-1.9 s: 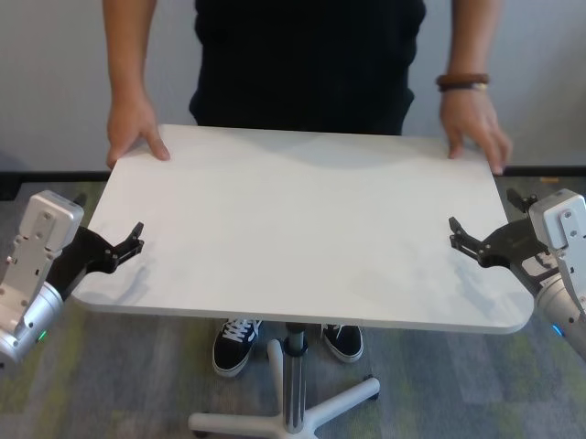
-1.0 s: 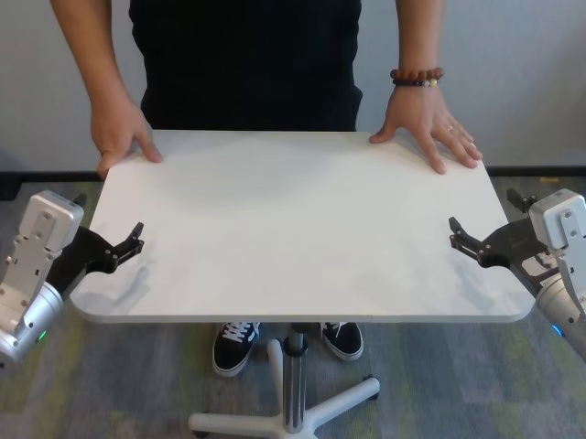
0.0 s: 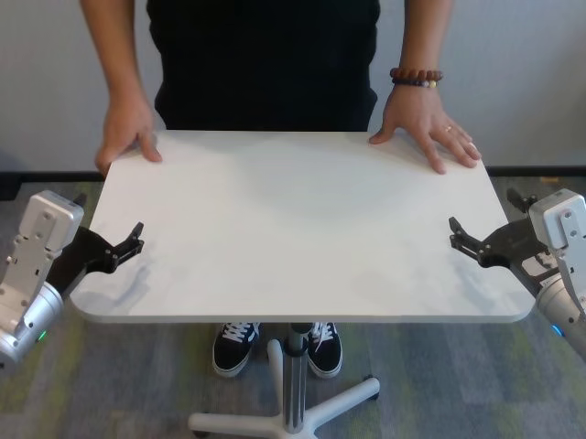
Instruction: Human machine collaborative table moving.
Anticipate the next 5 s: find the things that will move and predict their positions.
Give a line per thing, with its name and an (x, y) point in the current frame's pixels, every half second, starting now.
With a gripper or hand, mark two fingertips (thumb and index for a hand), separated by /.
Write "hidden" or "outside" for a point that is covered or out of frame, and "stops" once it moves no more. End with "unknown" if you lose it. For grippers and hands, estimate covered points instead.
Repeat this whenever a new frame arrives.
robot's right gripper: (452, 210)/(506, 185) (452, 210)/(506, 185) (452, 210)/(506, 185) (452, 210)/(506, 185) (452, 210)/(506, 185) (452, 210)/(506, 185) (452, 210)/(506, 185) (452, 210)/(506, 185) (452, 210)/(505, 185) (456, 207)/(501, 186) (464, 203)/(493, 190)

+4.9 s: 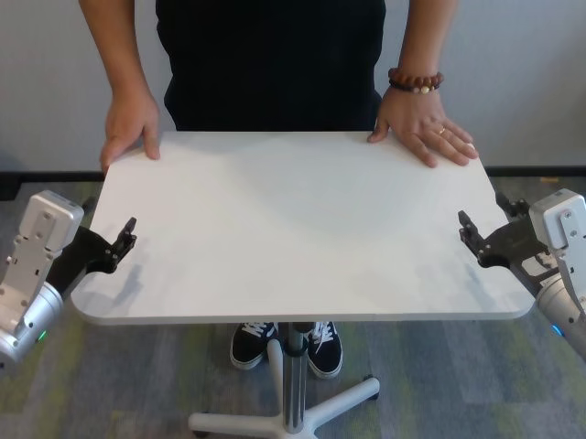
robot's left gripper: (86, 186)/(125, 204) (94, 191)/(115, 201) (99, 195)/(108, 199) (97, 193)/(112, 200) (89, 187)/(122, 203) (71, 187)/(120, 212) (51, 207)/(106, 239) (39, 226)/(94, 265) (41, 253)/(93, 298) (51, 288)/(98, 335) (76, 304)/(119, 352)
robot's right gripper: (462, 204)/(495, 189) (471, 201)/(487, 194) (478, 200)/(483, 198) (477, 200)/(484, 197) (468, 202)/(489, 192) (458, 213)/(497, 194) (450, 240)/(503, 212) (452, 280)/(507, 245) (463, 330)/(517, 289) (475, 366)/(525, 321) (480, 370)/(527, 326)

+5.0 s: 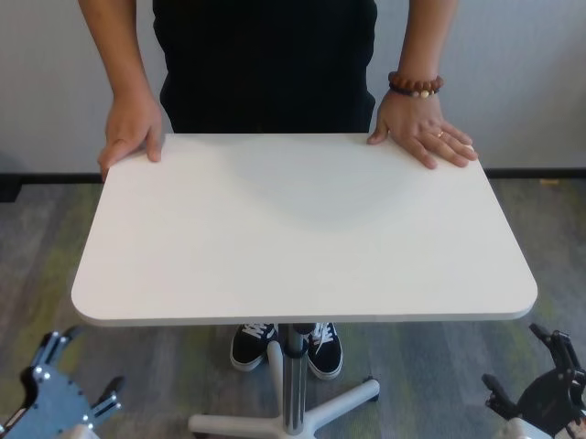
hand on the left: (155, 159)/(103, 178) (154, 159)/(103, 178) (154, 159)/(103, 178) (154, 159)/(103, 178) (154, 159)/(103, 178) (154, 159)/(103, 178) (155, 158)/(103, 178) (156, 157)/(104, 177) (156, 156)/(106, 173) (156, 155)/(107, 170) (147, 153)/(115, 163)
hand on the right: (371, 142)/(434, 166) (370, 141)/(434, 166) (370, 141)/(434, 166) (370, 141)/(434, 166) (369, 141)/(433, 166) (369, 141)/(433, 166) (370, 140)/(433, 166) (371, 140)/(434, 166) (372, 140)/(435, 166) (405, 141)/(455, 165) (439, 148)/(473, 165)
robot's left gripper: (76, 304)/(119, 352) (118, 301)/(153, 349) (142, 284)/(169, 330) (147, 275)/(170, 319) (145, 267)/(168, 310) (144, 260)/(167, 303) (142, 255)/(165, 297) (142, 251)/(165, 293) stops
robot's right gripper: (480, 370)/(527, 326) (479, 363)/(523, 320) (480, 353)/(523, 311) (478, 341)/(517, 297) (471, 335)/(507, 290) (468, 331)/(502, 287) (462, 327)/(495, 283) (458, 317)/(490, 274) (455, 308)/(487, 265) (448, 303)/(481, 260) (441, 299)/(476, 257)

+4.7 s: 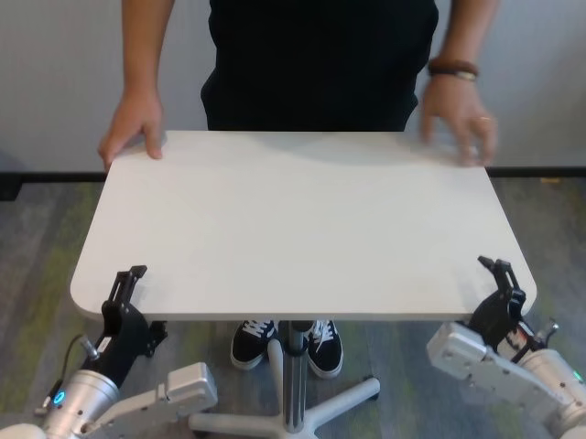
white rolling table: (301, 241) (301, 241) (301, 241) (302, 241) (303, 240) (303, 238) (304, 235) (305, 230) (309, 220) (308, 210) (306, 202)
hand on the left: (156, 155)/(107, 169) (141, 152)/(121, 159) (126, 149)/(135, 148) (124, 147)/(137, 146) (124, 147)/(137, 145) (123, 145)/(137, 143) (122, 142)/(137, 140) (123, 136)/(137, 134) (127, 123)/(141, 122) (130, 112)/(142, 110) (133, 104)/(141, 102)
hand on the right: (426, 141)/(468, 164) (447, 152)/(476, 166) (469, 163)/(485, 169) (473, 164)/(487, 168) (473, 163)/(487, 167) (475, 164)/(489, 168) (476, 162)/(489, 165) (478, 157)/(491, 160) (482, 145)/(496, 147) (483, 132)/(494, 134) (482, 121)/(489, 123)
robot's left gripper: (140, 251)/(165, 292) (140, 250)/(165, 292) (142, 252)/(164, 289) (146, 258)/(161, 283) (149, 265)/(157, 279) (150, 266)/(157, 278) (152, 261)/(159, 274) (156, 250)/(163, 263) (161, 238)/(168, 251) (167, 225)/(174, 237) (172, 217)/(179, 229)
robot's right gripper: (445, 301)/(479, 258) (441, 299)/(477, 256) (444, 298)/(477, 258) (448, 294)/(473, 263) (453, 289)/(469, 270) (456, 288)/(467, 273) (456, 283)/(468, 268) (457, 273)/(469, 258) (462, 261)/(474, 246) (460, 245)/(471, 230) (454, 234)/(465, 219)

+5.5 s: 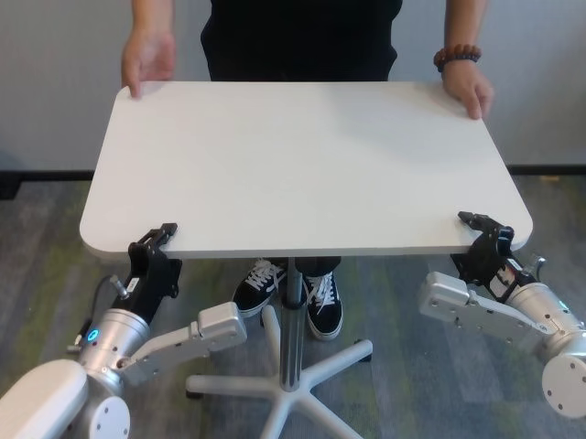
white rolling table: (303, 195) (305, 193) (309, 191) (315, 186) (319, 182) (321, 179) (324, 179) (325, 180) (326, 184) (327, 187) (329, 189)
hand on the left: (136, 95)/(143, 94) (141, 94)/(146, 93) (148, 94)/(148, 93) (155, 91)/(150, 90) (160, 86)/(152, 87) (164, 82)/(155, 83) (168, 83)/(159, 84) (170, 83)/(161, 84) (173, 87)/(163, 88) (175, 92)/(166, 92) (177, 93)/(168, 93)
hand on the right: (475, 117)/(483, 118) (473, 116)/(482, 117) (475, 116)/(483, 117) (478, 112)/(486, 113) (481, 107)/(490, 108) (482, 105)/(490, 106) (483, 106)/(490, 107) (481, 110)/(489, 111) (482, 114)/(490, 115) stops
robot's left gripper: (172, 210)/(179, 222) (176, 206)/(182, 218) (183, 200)/(190, 212) (191, 192)/(197, 203) (195, 182)/(201, 194) (197, 177)/(203, 188) (202, 177)/(208, 188) (205, 176)/(211, 188) (206, 181)/(212, 193) (209, 189)/(215, 201) (211, 191)/(216, 203)
robot's right gripper: (447, 228)/(457, 212) (443, 225)/(452, 209) (442, 220)/(452, 205) (441, 211)/(450, 196) (436, 205)/(445, 190) (432, 205)/(441, 190) (429, 207)/(438, 192) (425, 209)/(433, 195) (420, 212)/(428, 198) stops

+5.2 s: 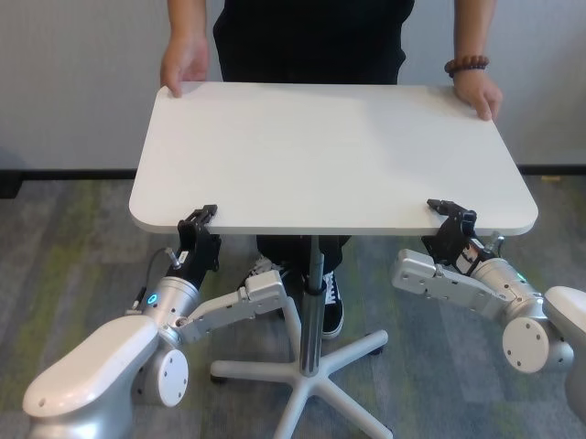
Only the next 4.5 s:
hand on the left: (178, 94)/(168, 94) (178, 95)/(168, 94) (178, 95)/(168, 94) (177, 96)/(167, 95) (176, 98)/(166, 97) (175, 99)/(165, 98) (175, 100)/(164, 99) (167, 101)/(157, 104) (157, 103)/(148, 110) (160, 102)/(151, 108)
robot's left gripper: (210, 191)/(216, 202) (210, 191)/(215, 202) (209, 189)/(216, 203) (201, 186)/(212, 210) (170, 198)/(196, 234) (132, 197)/(178, 233) (112, 160)/(172, 191) (109, 139)/(175, 173) (119, 151)/(181, 187) (118, 150)/(180, 185)
robot's right gripper: (417, 215)/(425, 200) (418, 215)/(426, 200) (416, 217)/(427, 196) (410, 229)/(429, 195) (397, 254)/(426, 212) (373, 246)/(415, 205) (352, 199)/(402, 157) (336, 181)/(388, 135) (330, 185)/(382, 138) (330, 186)/(381, 139)

